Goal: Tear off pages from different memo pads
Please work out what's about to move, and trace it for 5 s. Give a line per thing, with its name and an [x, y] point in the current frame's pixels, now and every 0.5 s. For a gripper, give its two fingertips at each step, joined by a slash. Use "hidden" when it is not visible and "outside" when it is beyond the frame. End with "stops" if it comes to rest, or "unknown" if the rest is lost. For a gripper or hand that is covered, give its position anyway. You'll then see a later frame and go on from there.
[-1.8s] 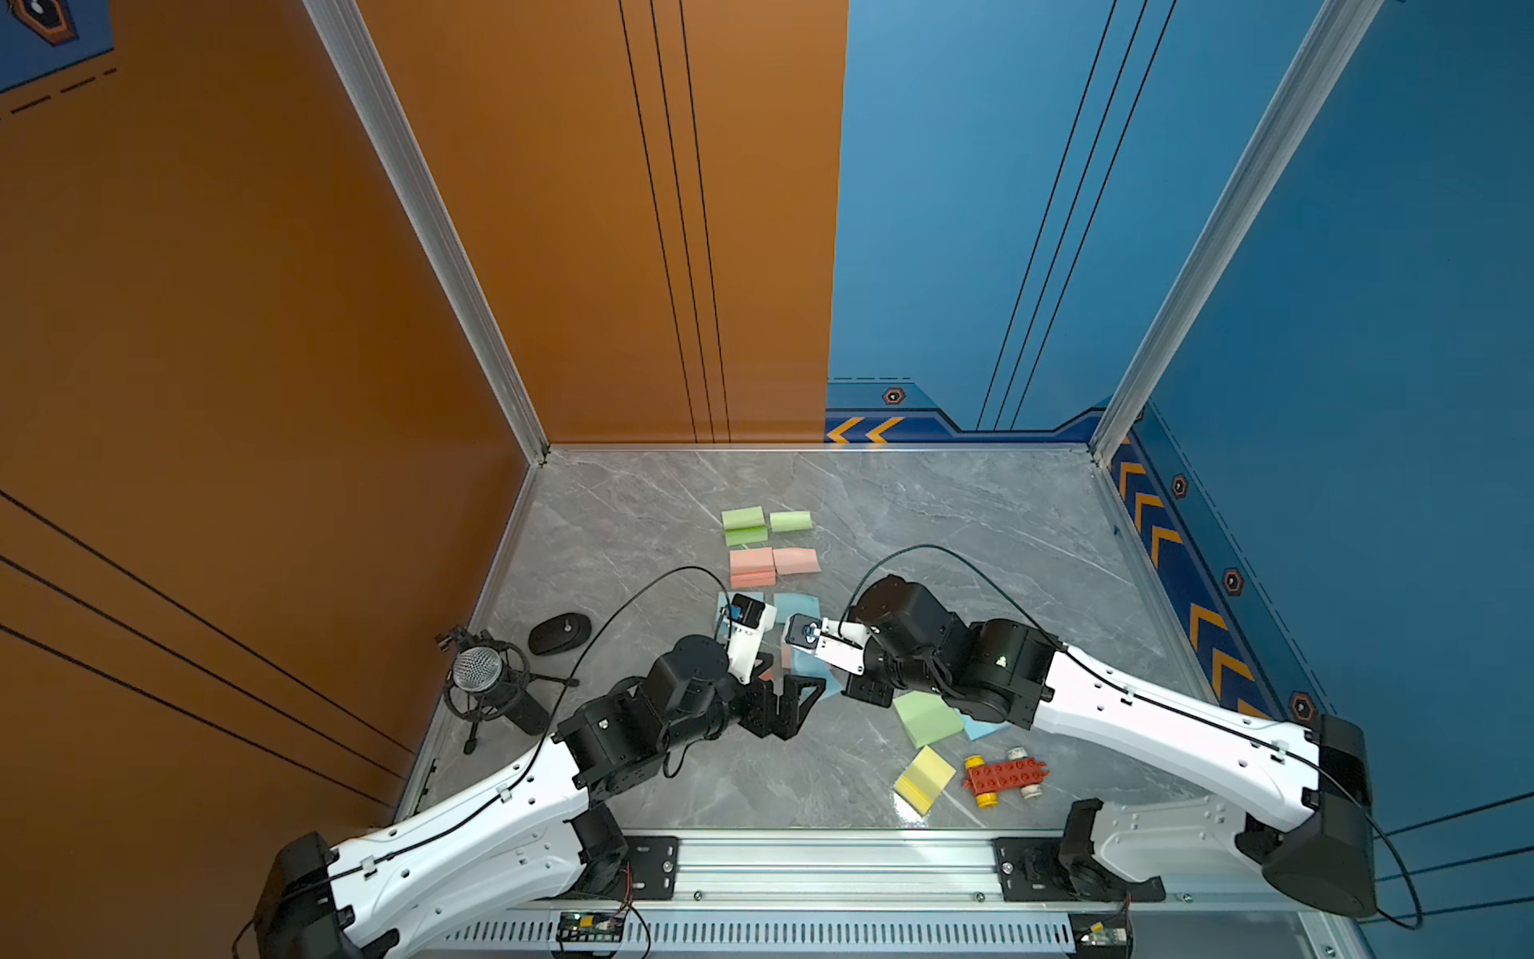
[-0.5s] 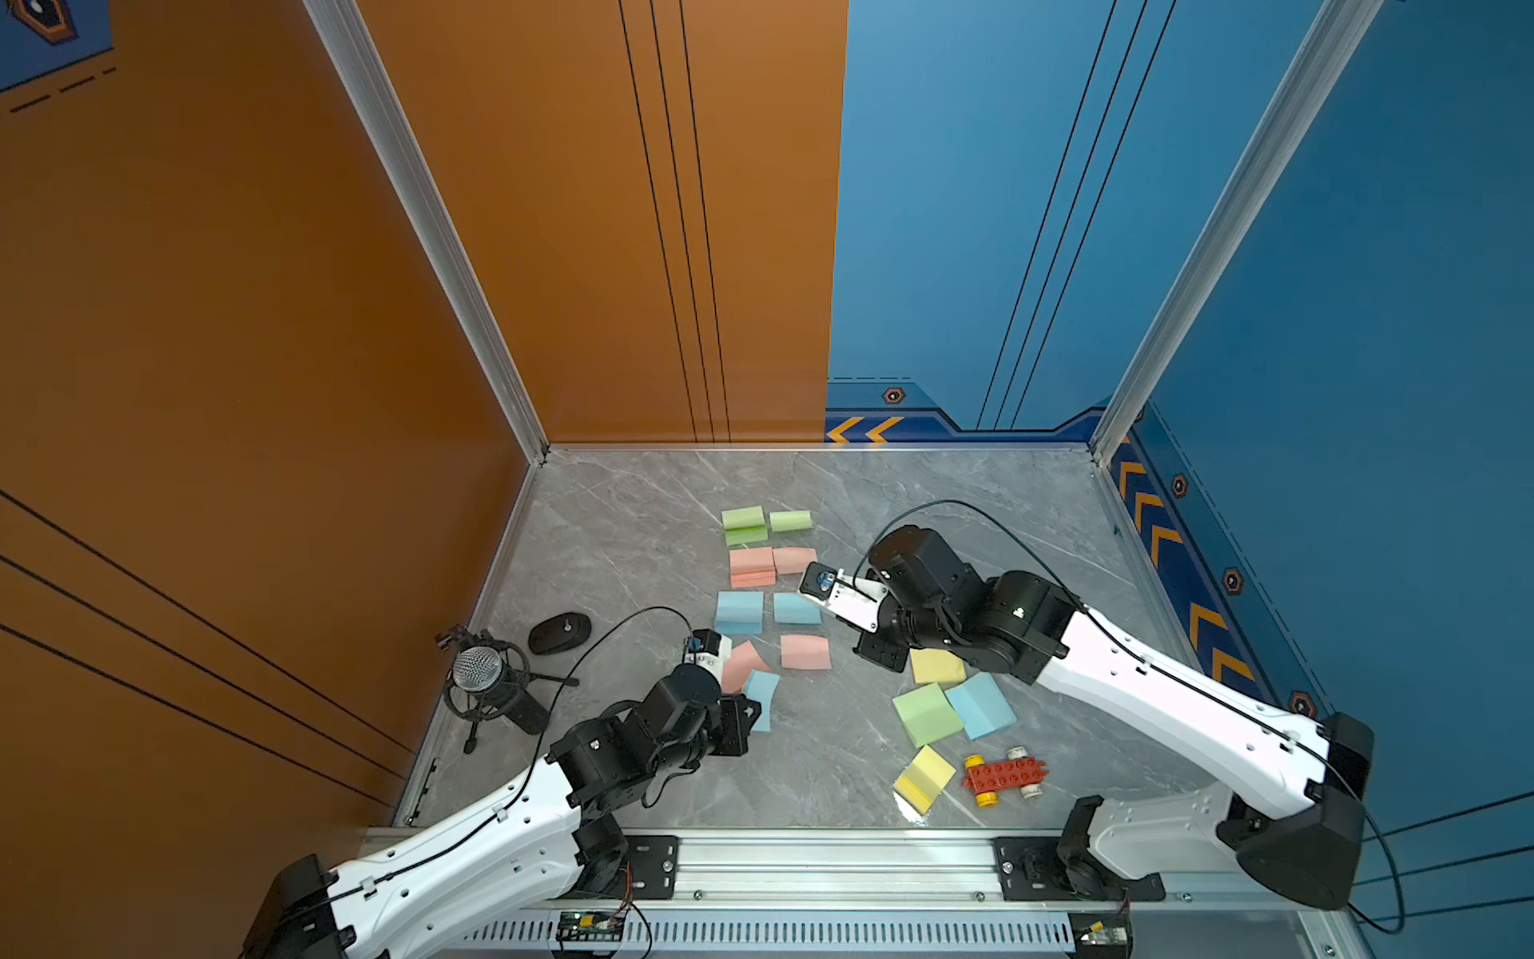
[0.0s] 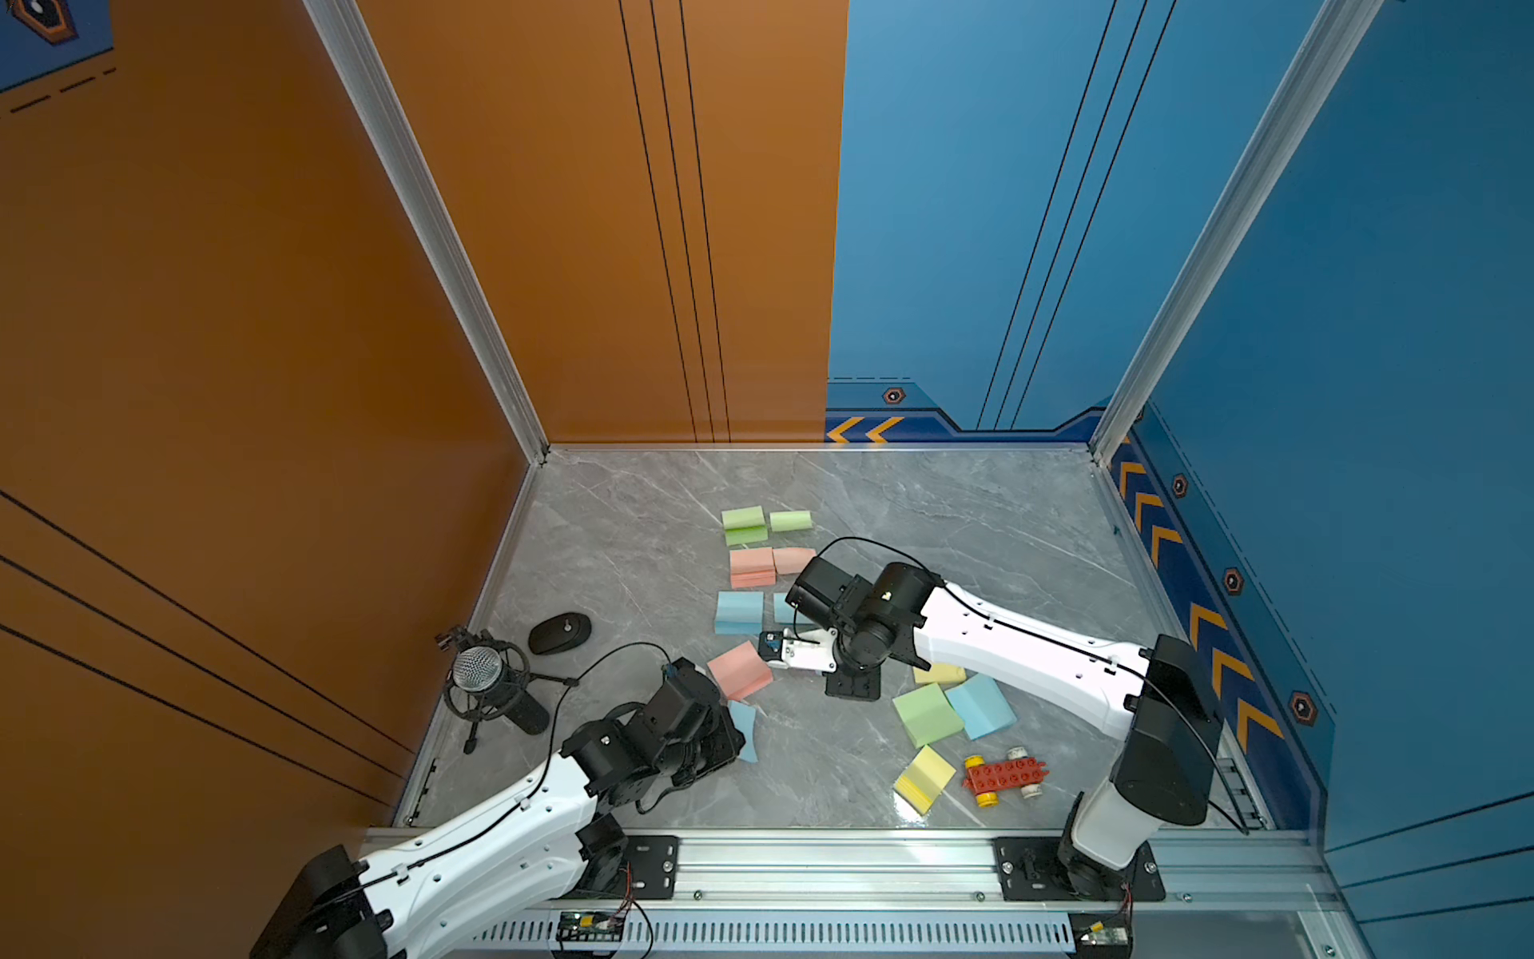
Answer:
large yellow memo pad: [935, 655] [935, 655] [935, 655] [935, 655] [935, 655] [935, 655] [935, 655] [935, 655] [935, 655] [935, 655] [890, 650]
robot's left gripper: [738, 742]/[742, 740] [725, 741]/[729, 738] [710, 732]/[714, 728] [731, 742]/[734, 739] [727, 740]/[731, 737] [732, 742]/[736, 739] [750, 734]/[754, 732] [747, 734]/[767, 724] [715, 680]/[773, 667] [760, 648]/[824, 661] [767, 650]/[830, 667]
robot's right gripper: [837, 675]/[837, 674] [837, 683]/[837, 681] [834, 697]/[834, 695] [815, 688]/[816, 687] [812, 708]/[812, 703] [823, 748]/[825, 727] [838, 700]/[846, 670] [854, 664]/[892, 617] [935, 606]/[987, 614] [925, 629]/[972, 638] [873, 646]/[917, 657]

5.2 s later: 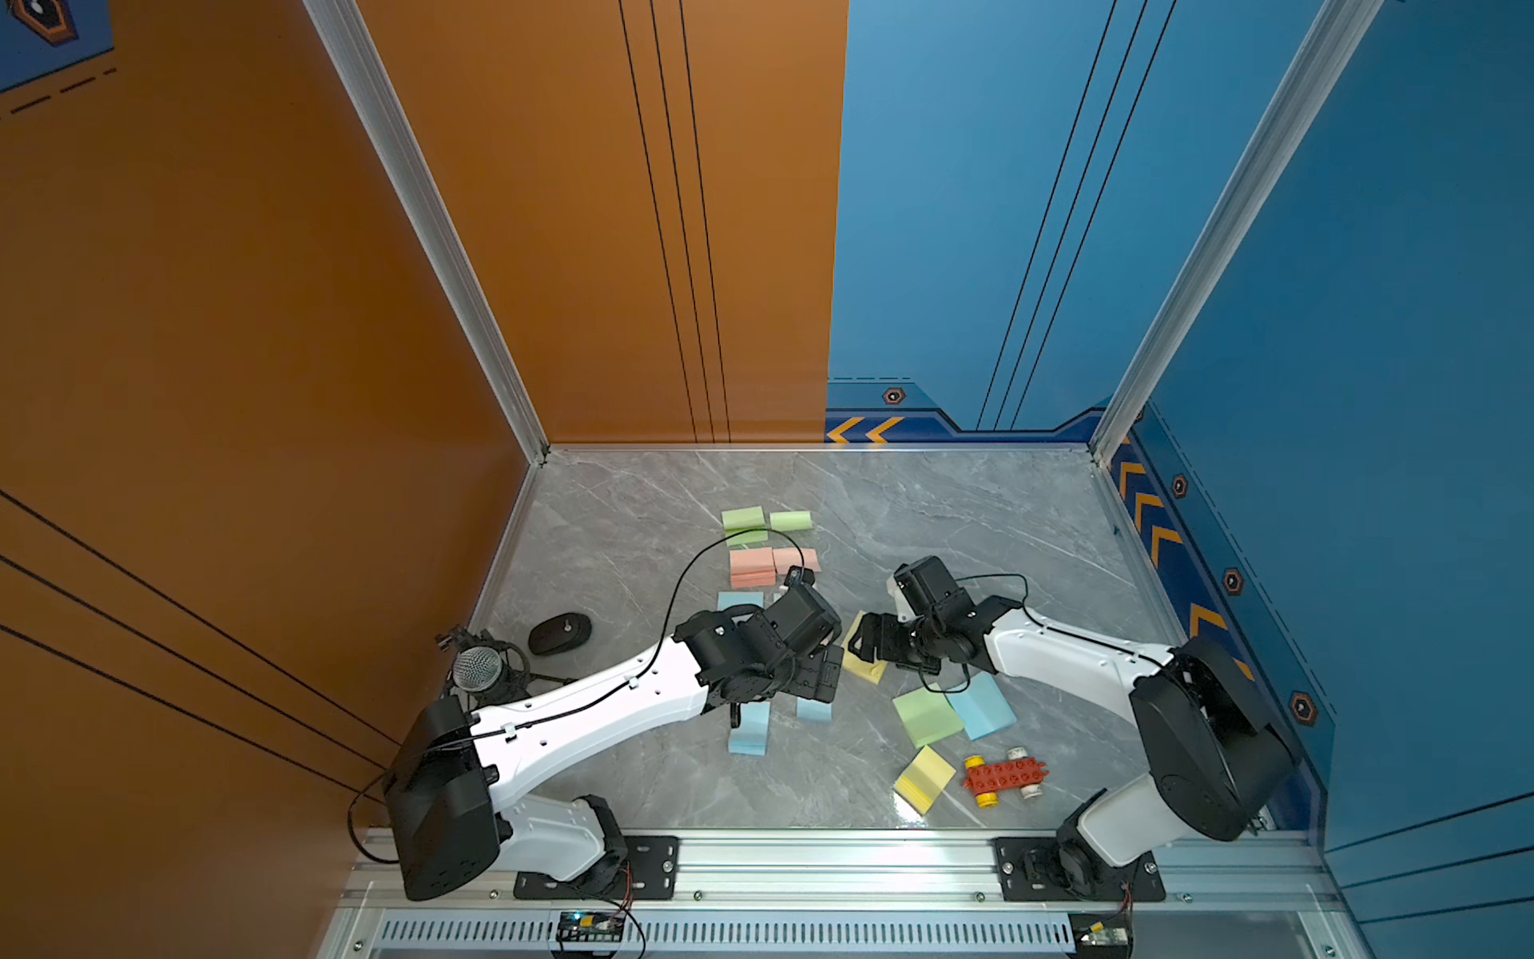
robot's left gripper: [770, 650]/[832, 668] [842, 660]/[876, 682] [866, 663]/[881, 676] stops
robot's right gripper: [852, 645]/[895, 655] [921, 613]/[968, 625] [928, 619]/[976, 631] stops

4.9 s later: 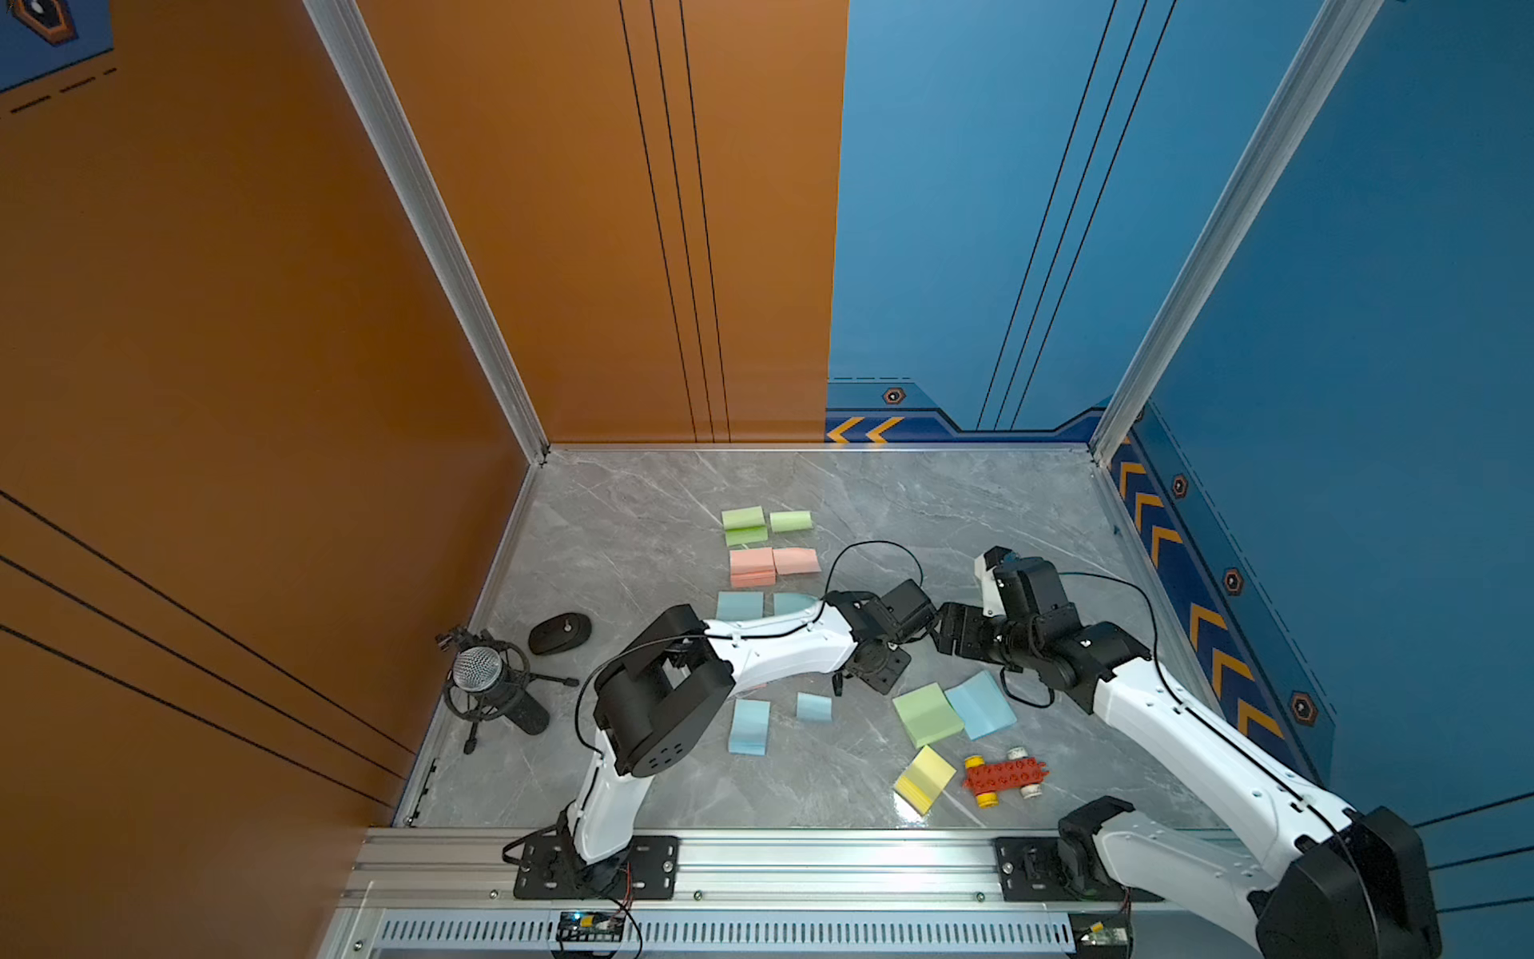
robot's left gripper: [866, 655]/[883, 668] [864, 655]/[881, 669] [865, 657]/[882, 671] [863, 646]/[864, 646] [863, 646]/[865, 646] [860, 649]/[861, 650] [852, 653]/[854, 654] [837, 652]/[858, 658] [809, 642]/[839, 647] [796, 618]/[827, 622] [785, 621]/[816, 625]
robot's right gripper: [928, 624]/[976, 633] [928, 624]/[975, 633] [931, 626]/[978, 635] [924, 609]/[973, 606] [913, 608]/[946, 573] [896, 630]/[904, 599] [881, 627]/[887, 595] [873, 625]/[879, 593] [870, 642]/[875, 603] [862, 654]/[859, 625] [896, 645]/[895, 643]

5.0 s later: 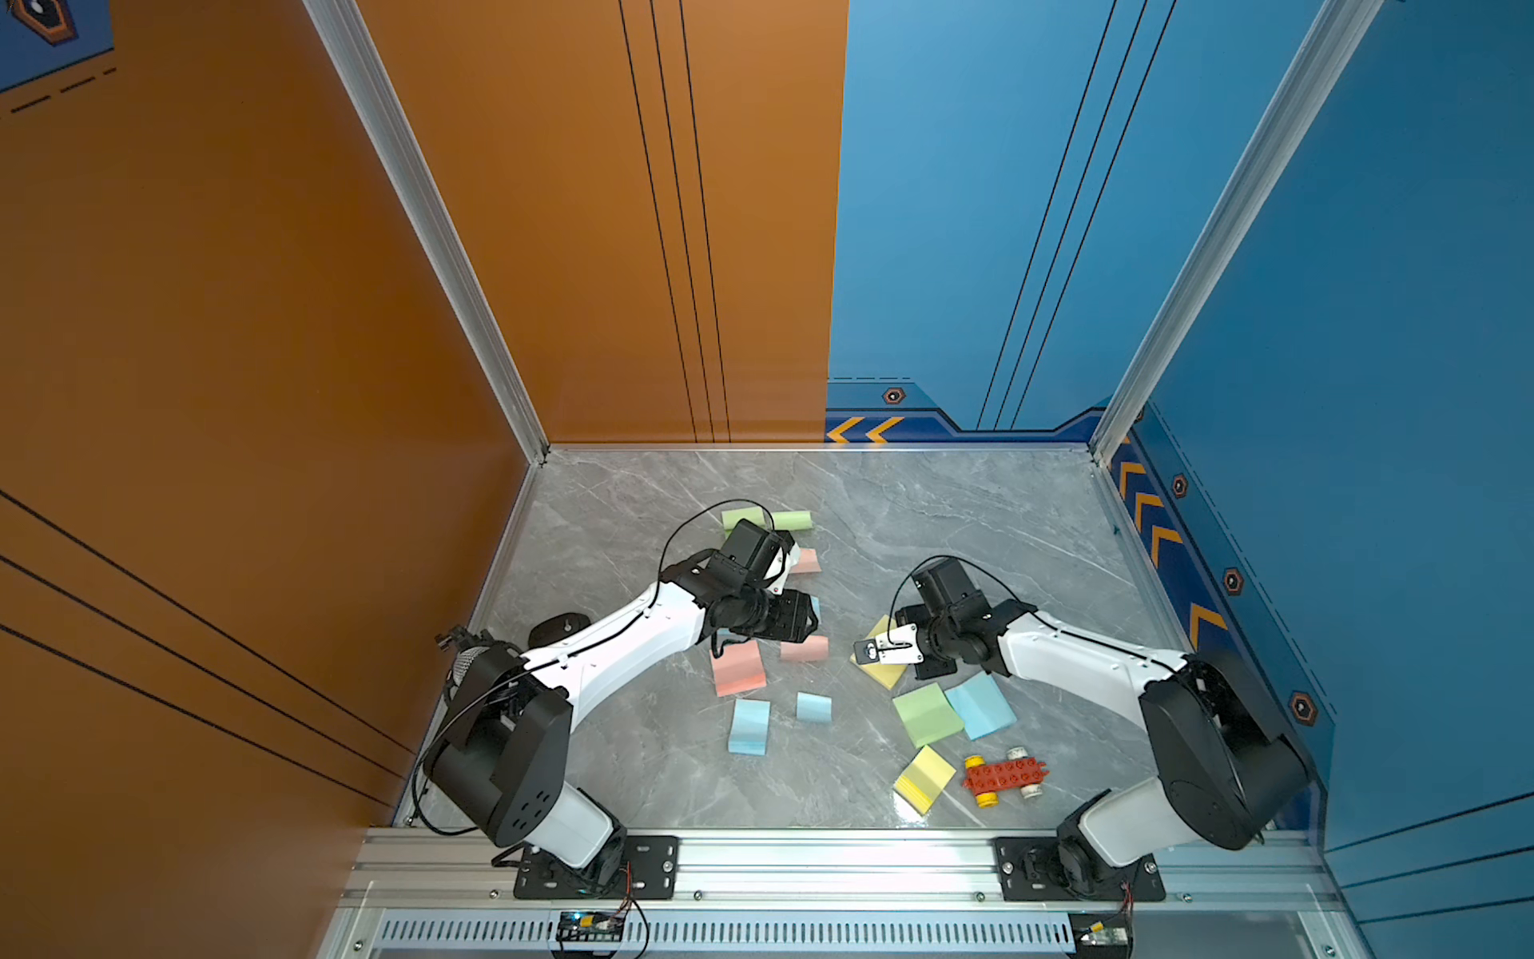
large yellow memo pad: [885, 652] [889, 585] [886, 602] [880, 607] [877, 597] [836, 604] [814, 600] [824, 608] [857, 551] [874, 507] [871, 499]
yellow page: hidden hidden hidden hidden [885, 590] [908, 520] hidden hidden hidden [928, 520] [928, 520]
robot's left gripper: [785, 621]/[816, 625] [796, 616]/[846, 638] [832, 598]/[880, 627] [851, 602]/[891, 626] [871, 605]/[875, 607] [829, 613]/[833, 615] [805, 609]/[810, 610] [817, 619]/[822, 620] [834, 552]/[839, 553] [864, 500]/[868, 499] [875, 510]/[878, 509]
robot's right gripper: [895, 645]/[895, 644] [918, 571]/[919, 570] [902, 578]/[903, 577] [894, 580]/[895, 578] [902, 566]/[903, 564] [917, 524]/[917, 523] [937, 521]/[937, 520] [931, 530]/[933, 513] [967, 471]/[1013, 422] [1037, 513]/[1112, 523] [1033, 573]/[1102, 589]

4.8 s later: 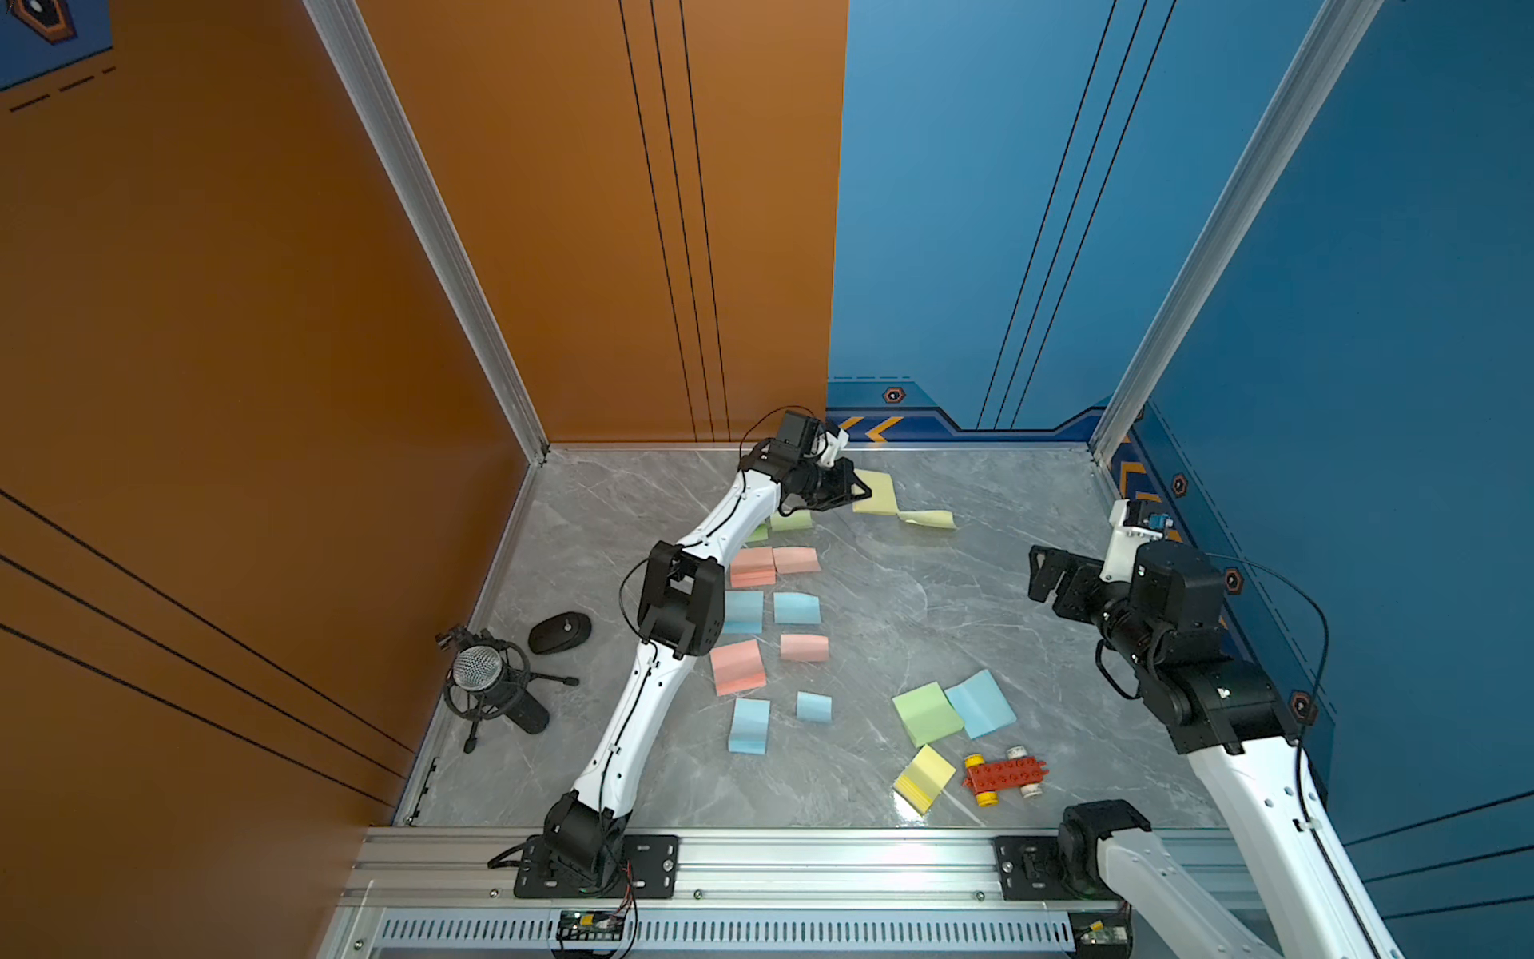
large yellow memo pad: [872, 494] [868, 506] [863, 519] [865, 519] [875, 529] [877, 532] hidden [870, 525] stops
robot's left gripper: [869, 495]/[872, 493] [869, 520]/[872, 518] [846, 520]/[865, 510] [839, 512]/[877, 496] [847, 484]/[893, 473] [845, 530]/[892, 531] [900, 563]/[936, 568] [870, 551]/[907, 555] [851, 553]/[889, 557] [876, 586]/[918, 602] [858, 623]/[897, 642]
robot's right gripper: [1034, 550]/[1103, 567] [1023, 593]/[1090, 610] [1002, 637]/[1068, 654] [974, 662]/[1037, 676] [964, 680]/[1012, 695] [971, 682]/[1001, 696] [985, 672]/[1011, 692] [995, 673]/[1022, 693] [990, 683]/[1018, 702] [1008, 695]/[1009, 698] [1016, 640]/[1028, 660]

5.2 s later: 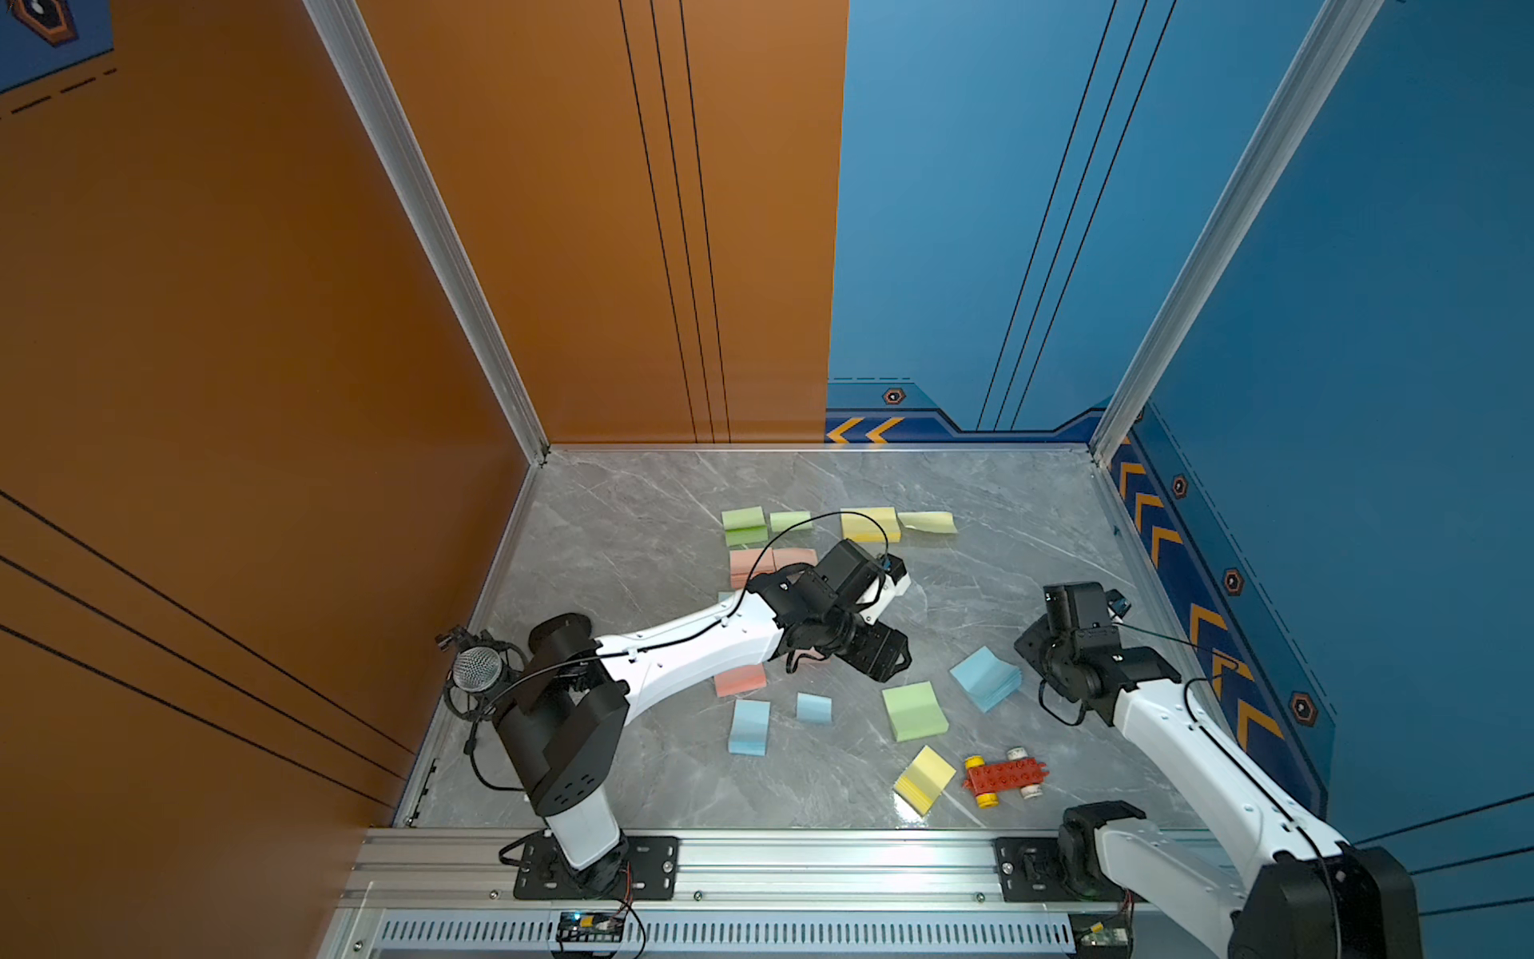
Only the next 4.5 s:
robot's left gripper: [872, 641]/[909, 664] [885, 668]/[919, 694] [900, 658]/[942, 689] [922, 658]/[962, 691] [925, 662]/[964, 698] [925, 661]/[965, 697] [929, 663]/[963, 692] [929, 662]/[959, 687] stops
robot's right gripper: [1029, 638]/[1051, 659] [974, 676]/[995, 694] [1005, 651]/[1035, 677] [1008, 664]/[1040, 688] [1008, 666]/[1040, 690] [1008, 666]/[1041, 690] [1008, 666]/[1041, 690] [1004, 657]/[1032, 675] [979, 665]/[994, 681] [972, 661]/[985, 677]

